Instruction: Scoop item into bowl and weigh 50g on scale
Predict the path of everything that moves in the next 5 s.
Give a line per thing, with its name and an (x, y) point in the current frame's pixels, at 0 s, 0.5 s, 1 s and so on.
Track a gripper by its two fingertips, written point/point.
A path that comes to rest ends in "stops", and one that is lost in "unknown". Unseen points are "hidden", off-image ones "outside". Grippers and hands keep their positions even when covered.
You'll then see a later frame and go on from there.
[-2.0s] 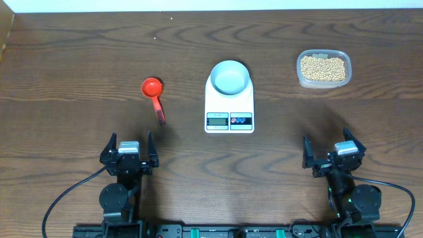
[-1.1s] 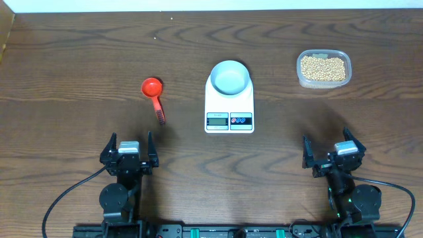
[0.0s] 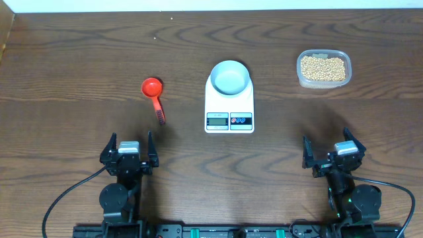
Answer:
robot's left gripper: (117, 134)/(149, 134) (117, 134)/(149, 134) (117, 134)/(149, 134) (117, 134)/(149, 134) (117, 134)/(149, 134) (117, 134)/(149, 134) (118, 135)/(150, 135) (114, 125)/(147, 126) (119, 105)/(152, 109) (126, 87)/(157, 90) (142, 96)/(162, 92)
robot's right gripper: (305, 137)/(342, 129) (305, 137)/(342, 129) (305, 137)/(342, 129) (305, 137)/(342, 129) (306, 136)/(343, 129) (303, 138)/(341, 129) (299, 137)/(335, 125) (296, 124)/(330, 109) (293, 110)/(326, 94) (285, 82)/(315, 66) (277, 61)/(305, 48)

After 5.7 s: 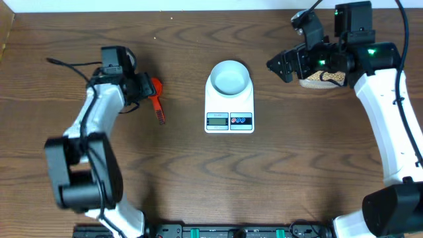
red measuring scoop: (154, 97) (154, 97) (154, 98) (153, 96) (147, 68) (149, 48) (158, 42) (169, 47) (173, 51) stops
robot's left gripper: (135, 92)/(152, 85) (138, 91)/(152, 86) (142, 92)/(150, 89) (146, 93)/(147, 93) (133, 61)/(134, 60) (138, 47)/(138, 46) (156, 50)/(155, 49) (169, 56)/(169, 55) stops
robot's right gripper: (268, 64)/(294, 51) (268, 68)/(293, 56) (268, 70)/(293, 57) (268, 70)/(293, 58) (265, 53)/(289, 46) (218, 42)/(237, 31) (181, 60)/(193, 49) (178, 59)/(185, 53) (180, 58)/(183, 56) (178, 62)/(182, 59) (178, 62)/(183, 59)

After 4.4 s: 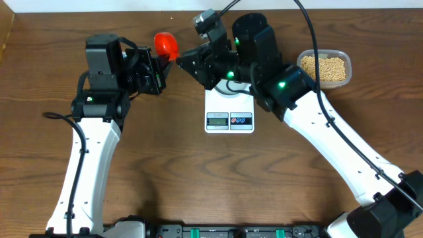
red measuring scoop: (174, 52) (174, 51) (172, 50) (171, 49) (170, 50) (193, 46) (230, 40) (273, 41) (314, 49) (329, 46) (339, 51)
robot's left gripper: (171, 57)/(171, 56) (170, 57)/(170, 55) (167, 56)/(167, 54) (167, 56)/(166, 54) (166, 55)/(166, 54) (167, 65)/(164, 47) (158, 81)/(162, 53) (164, 92)/(184, 78) (186, 89)/(208, 82) (187, 96)/(210, 90) (187, 97)/(210, 90)
robot's right gripper: (178, 61)/(183, 58) (180, 61)/(182, 60) (175, 63)/(185, 57) (180, 62)/(186, 59) (183, 61)/(184, 61) (183, 58)/(183, 58) (233, 42)/(233, 42) (279, 50)/(279, 50) (318, 56)/(318, 56) (330, 52)/(330, 52) (339, 58)/(339, 58)

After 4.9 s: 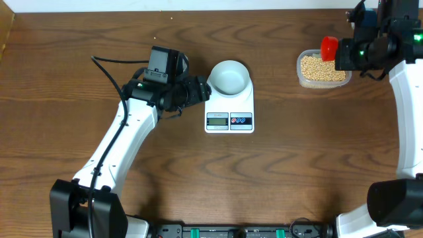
red measuring scoop: (337, 50) (349, 53) (350, 58) (346, 62) (340, 67) stops
robot's left gripper: (187, 96)/(210, 90) (188, 92)/(211, 85) (188, 89)/(212, 81) (191, 83)/(214, 76) (194, 84)/(214, 79) (203, 94)/(220, 92) (216, 105)/(220, 105) (233, 117)/(234, 118) stops
robot's right gripper: (337, 57)/(337, 57) (350, 61)/(350, 61) (349, 65)/(349, 65) (344, 70)/(344, 70) (339, 73)/(339, 73) stops

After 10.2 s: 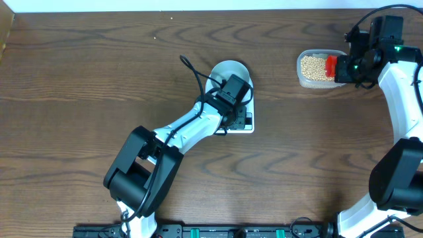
robot's left gripper: (234, 119)/(235, 119) (234, 119)/(235, 119) (233, 117)/(234, 117) (230, 117)/(231, 117) (235, 117)/(236, 118) (236, 120)/(237, 120) (234, 120)/(235, 120) (234, 119)/(235, 119) (234, 119)/(235, 119) (234, 119)/(235, 119) (233, 108)/(234, 108)

